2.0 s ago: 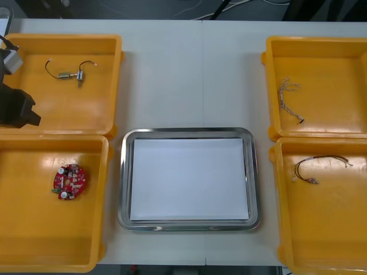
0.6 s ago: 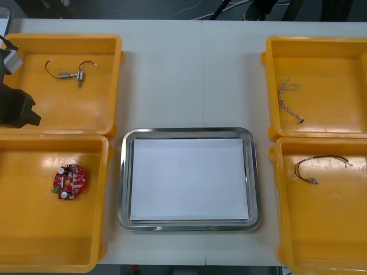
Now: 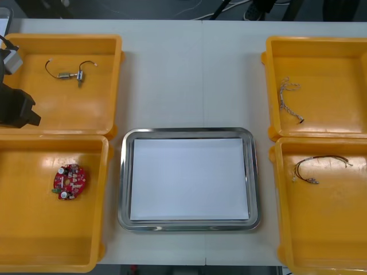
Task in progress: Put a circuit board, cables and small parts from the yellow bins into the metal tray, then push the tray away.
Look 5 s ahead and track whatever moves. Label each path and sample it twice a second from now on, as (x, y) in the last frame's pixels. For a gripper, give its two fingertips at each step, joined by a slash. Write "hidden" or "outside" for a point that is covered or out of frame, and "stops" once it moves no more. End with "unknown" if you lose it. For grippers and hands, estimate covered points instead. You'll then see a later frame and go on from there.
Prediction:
left gripper: (34, 104)/(40, 121) (34, 104)/(40, 121) (34, 104)/(40, 121) (34, 104)/(40, 121) (39, 111)/(45, 129) (38, 119)/(44, 137) (32, 141)/(38, 155) (30, 151)/(37, 162) (30, 156)/(36, 168) (31, 160)/(37, 174) (35, 165)/(40, 181)
right gripper: outside outside outside outside outside (348, 174)/(358, 157) (338, 179)/(348, 163) (326, 177)/(335, 157) (321, 182)/(330, 162) (318, 185)/(327, 166) (313, 188)/(322, 169)

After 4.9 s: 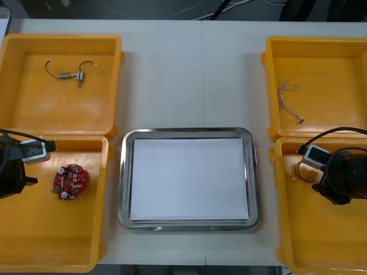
red round circuit board: (69, 182) (69, 182) (69, 182) (69, 182) (69, 182) (70, 182) (70, 182) (71, 182) (62, 176) (54, 171) (33, 154)
red, black and yellow cable: (319, 168) (319, 168) (319, 168) (319, 168) (319, 168) (322, 171) (335, 176) (348, 181) (348, 194) (349, 206) (345, 206)
left gripper: (32, 164)/(38, 180) (45, 169)/(49, 185) (49, 174)/(52, 190) (48, 176)/(50, 193) (53, 182)/(54, 200) (55, 186)/(54, 204) (59, 185)/(58, 200) (63, 183)/(62, 197) (54, 178)/(54, 191) (46, 174)/(46, 185) (25, 158)/(28, 169)
right gripper: (313, 187)/(322, 168) (312, 191)/(322, 173) (311, 193)/(321, 175) (312, 189)/(320, 175) (314, 185)/(318, 180) (317, 189)/(320, 184) outside outside outside outside outside

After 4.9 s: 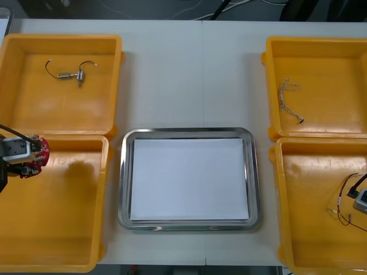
red round circuit board: (32, 156) (40, 146) (71, 159) (118, 156) (136, 171) (146, 187) (146, 188) (147, 189) stops
left gripper: (22, 159)/(24, 170) (34, 154)/(44, 162) (71, 166)/(83, 172) (124, 162)/(136, 167) (139, 176)/(151, 180) (146, 191)/(158, 195) (147, 193)/(159, 196) (148, 194)/(160, 197) (149, 195)/(161, 198) (148, 194)/(162, 198) (146, 194)/(164, 199)
right gripper: outside outside (356, 223)/(366, 210) (343, 199)/(352, 183) (331, 195)/(339, 177) (323, 187)/(333, 170) (324, 191)/(333, 176) (324, 195)/(332, 181) (324, 199)/(331, 187) (330, 197)/(335, 187) (336, 194)/(339, 188)

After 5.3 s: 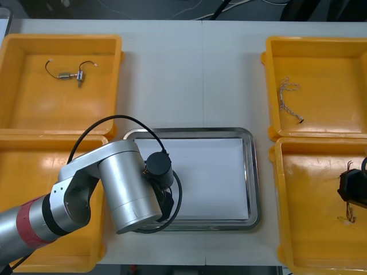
red, black and yellow cable: (348, 195) (350, 173) (350, 156) (320, 143) (277, 151) (253, 166) hidden hidden hidden (212, 195) (213, 196)
left gripper: (146, 193)/(165, 199) (145, 186)/(164, 192) (147, 155)/(161, 165) (96, 117)/(103, 133) (44, 105)/(48, 121) (31, 99)/(34, 116) (35, 80)/(38, 98) (40, 61)/(43, 80) (51, 50)/(52, 68) (63, 50)/(62, 66) (67, 55)/(65, 71)
right gripper: (339, 193)/(342, 188) (347, 176)/(348, 171) (351, 163)/(353, 159) (325, 150)/(327, 145) (289, 158)/(291, 153) (265, 177)/(266, 172) (249, 185)/(249, 180) (232, 194)/(232, 189) (219, 203)/(219, 198) (217, 207)/(217, 202) (217, 209)/(217, 200)

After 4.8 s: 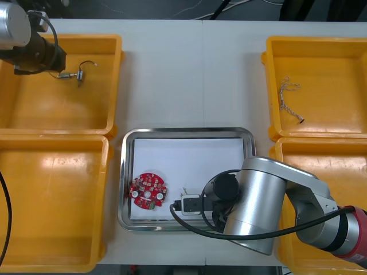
small metal solenoid with wire: (62, 74) (62, 74) (62, 74) (62, 74) (62, 74) hidden hidden hidden hidden (68, 98) (61, 107)
left gripper: (65, 54)/(64, 70) (69, 56)/(67, 73) (73, 59)/(71, 76) (74, 59)/(72, 76) (74, 59)/(71, 76) (74, 63)/(72, 79) (75, 66)/(73, 81) (76, 70)/(74, 82) (78, 77)/(76, 85) (76, 98)/(75, 106) (69, 105)/(67, 114)
right gripper: (216, 209)/(216, 202) (218, 209)/(218, 196) (223, 201)/(224, 183) (234, 182)/(238, 163) (248, 154)/(257, 138) (292, 141)/(303, 125) (337, 129)/(348, 112) (357, 126)/(366, 109) (356, 128)/(362, 109) (333, 113)/(337, 96) (317, 99)/(321, 83)

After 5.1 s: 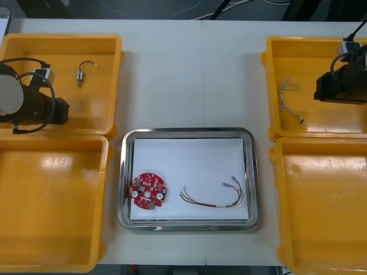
small metal solenoid with wire: (60, 109) (58, 110) (58, 110) (58, 110) (59, 110) (60, 110) (58, 109) (53, 105) (79, 109) (117, 125) hidden
white twisted cable: (288, 100) (288, 100) (288, 100) (288, 100) (289, 99) (293, 94) (310, 91) (329, 96) (330, 103) stops
left gripper: (67, 107)/(66, 116) (65, 107)/(65, 118) (63, 93)/(63, 108) (66, 95)/(66, 109) (69, 98)/(68, 110) (69, 103)/(68, 111) (68, 102)/(67, 110) (63, 98)/(61, 105) (90, 100)/(87, 107) (131, 116)/(127, 123) (149, 147)/(145, 153)
right gripper: (314, 96)/(318, 81) (292, 92)/(296, 77) (280, 108)/(282, 93) (281, 110)/(282, 96) (281, 109)/(282, 99) (287, 102)/(288, 95) (310, 96)/(310, 90) (334, 101)/(333, 93) (333, 106)/(338, 92) (333, 103)/(339, 89) (332, 95)/(337, 80)

